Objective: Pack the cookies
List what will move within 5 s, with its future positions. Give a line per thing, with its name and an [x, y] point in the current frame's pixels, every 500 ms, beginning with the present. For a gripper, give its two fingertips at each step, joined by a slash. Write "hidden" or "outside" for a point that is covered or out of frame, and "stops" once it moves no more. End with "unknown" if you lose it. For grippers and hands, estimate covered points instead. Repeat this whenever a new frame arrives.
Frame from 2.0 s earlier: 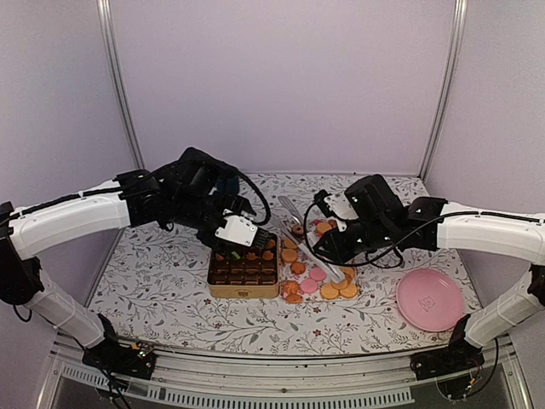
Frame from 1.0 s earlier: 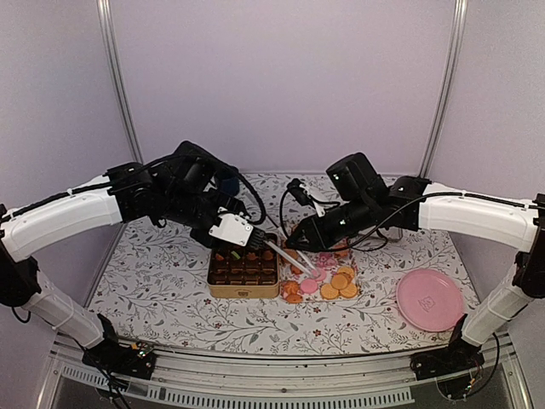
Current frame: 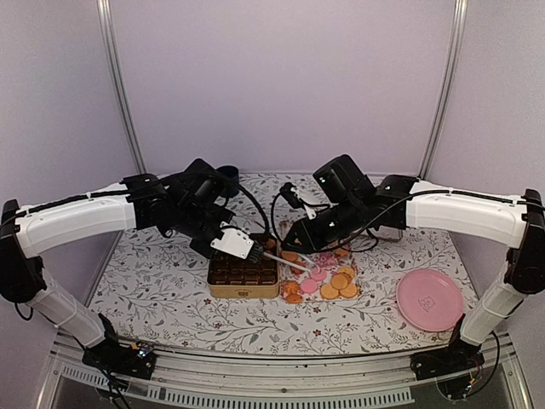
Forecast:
white-handled serving tongs: [279, 255] [275, 258] [275, 260] [278, 260] [278, 262] [288, 228] [298, 192] [296, 184] [295, 179] [290, 177] [286, 183]
robot's left gripper: [238, 244]/[238, 244] [230, 250]/[230, 250] [230, 251]/[230, 251] [232, 253]/[232, 253] [230, 261]/[230, 261] [247, 234]/[247, 234] [259, 217]/[259, 217] [260, 214]/[260, 214] [259, 206]/[259, 206] [258, 206]/[258, 206] [253, 214]/[253, 214]
robot's right gripper: [285, 246]/[289, 244] [263, 252]/[274, 247] [262, 243]/[269, 240] [277, 235]/[279, 234] [268, 238]/[284, 229] [305, 179]/[332, 169] [315, 200]/[329, 178] [298, 199]/[305, 181] [299, 175]/[308, 161] [295, 165]/[300, 156] [291, 172]/[293, 166]

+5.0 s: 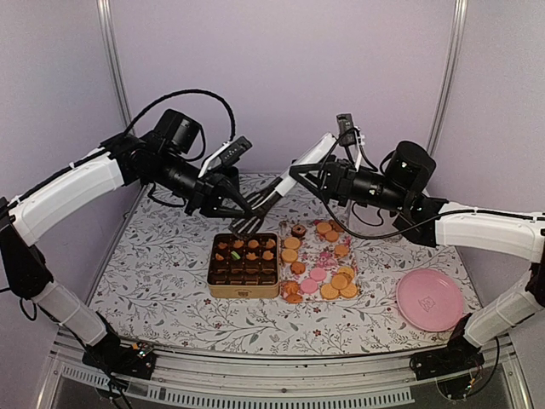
white-handled serving tongs: [286, 183] [287, 190] [290, 196] [300, 210] [310, 226] [317, 238] [318, 242] [321, 245] [323, 248] stops
robot's left gripper: [253, 215]/[253, 215] [252, 219]/[252, 219] [253, 209]/[250, 216] [219, 183]/[224, 195] [176, 179]/[184, 187] [174, 184]/[182, 192] stops
robot's right gripper: [290, 172]/[293, 167] [292, 178]/[294, 171] [290, 184]/[293, 179] [308, 202]/[318, 196] [310, 222]/[322, 215] [309, 232]/[321, 223] [307, 238]/[321, 230] [312, 236]/[327, 231] [312, 241]/[328, 236] [316, 248]/[333, 244] [318, 247]/[333, 243]

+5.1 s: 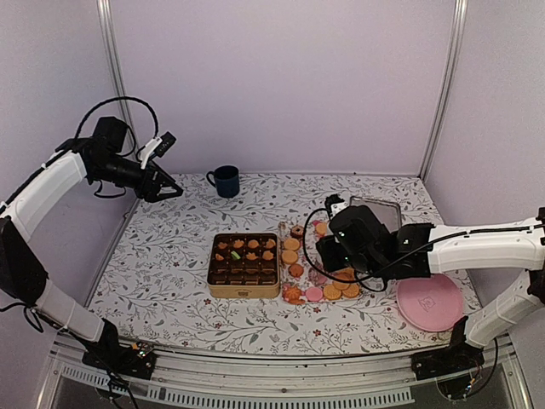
white-handled serving tongs: [326, 250] [322, 237] [286, 222] [234, 228] [222, 235] [222, 234] [221, 234] [221, 234] [221, 235] stops
pink round cookie: [318, 278] [311, 266] [274, 252] [226, 260] [216, 266] stops
robot's left gripper: [174, 183]/[181, 192] [174, 183]/[181, 192] [166, 188]/[174, 196] [166, 196]/[174, 203] stops
robot's right gripper: [318, 246]/[332, 243] [317, 243]/[330, 238] [274, 209]/[287, 203] [218, 231]/[229, 223] [210, 235]/[224, 224] [214, 231]/[225, 222] [211, 230]/[223, 221] [209, 231]/[222, 221] [208, 235]/[221, 224] [212, 232]/[225, 221] [212, 236]/[226, 225]

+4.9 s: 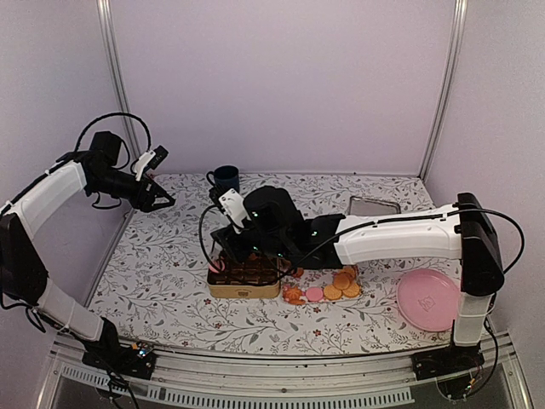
white-handled serving tongs: [222, 239] [222, 239] [223, 241] [223, 242] [223, 242] [226, 239] [230, 237] [230, 234] [229, 236] [245, 226] [333, 242]
robot's right gripper: [212, 236]/[226, 224] [212, 236]/[226, 225] [210, 234]/[223, 222] [211, 241]/[224, 228] [213, 238]/[226, 226] [217, 232]/[231, 220] [222, 231]/[236, 219] [223, 225]/[237, 216] [220, 232]/[232, 223] [236, 211]/[249, 202] [325, 236]/[339, 228]

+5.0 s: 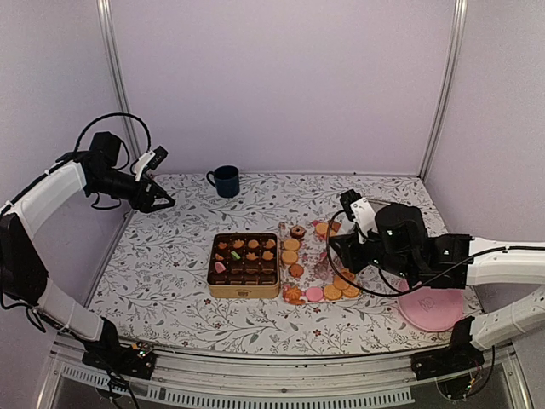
white-handled serving tongs: [341, 244] [358, 253] [353, 254] [354, 251] [356, 246] [359, 248] [362, 252] [362, 249] [353, 230] [302, 211] [242, 213]
orange round cookie: [341, 281] [341, 281] [341, 281] [342, 281] [344, 281] [344, 281] [343, 282] [337, 284] [327, 270] [278, 254] [233, 253]
robot's right gripper: [329, 239]/[343, 231] [347, 248]/[362, 241] [343, 246]/[353, 242] [344, 238]/[353, 234] [346, 236]/[354, 232] [352, 238]/[364, 234] [353, 244]/[365, 240] [356, 242]/[364, 240] [350, 221]/[357, 219] [291, 201]/[297, 198] [230, 208]/[236, 203]

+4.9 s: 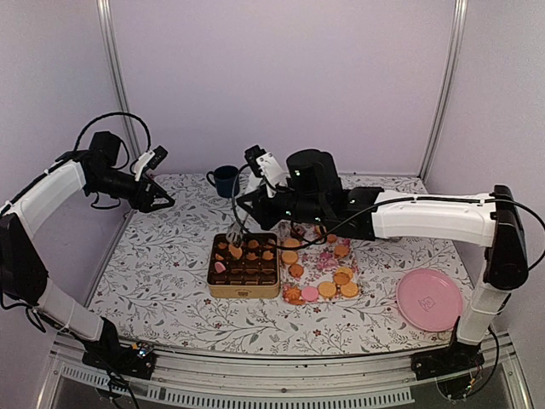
white-handled serving tongs: [246, 210] [229, 222] [236, 228] [248, 224] [292, 219] [344, 232] [354, 246] [355, 249] [354, 244] [314, 213] [266, 225]
orange round cookie: [235, 251] [228, 261] [236, 264] stops
orange round cookie: [341, 278] [341, 278] [341, 278] [341, 278] [341, 278] [341, 278] [341, 279] [341, 279] [337, 274] [293, 247] [256, 260]
robot's right gripper: [239, 201]/[245, 197] [222, 218]/[228, 212] [230, 223]/[236, 217] [232, 222]/[241, 213] [293, 213]/[304, 206] [343, 227]/[357, 221] [348, 240]/[361, 235] [349, 240]/[361, 236] [347, 237]/[357, 233] [319, 200]/[329, 196] [253, 218]/[262, 213]

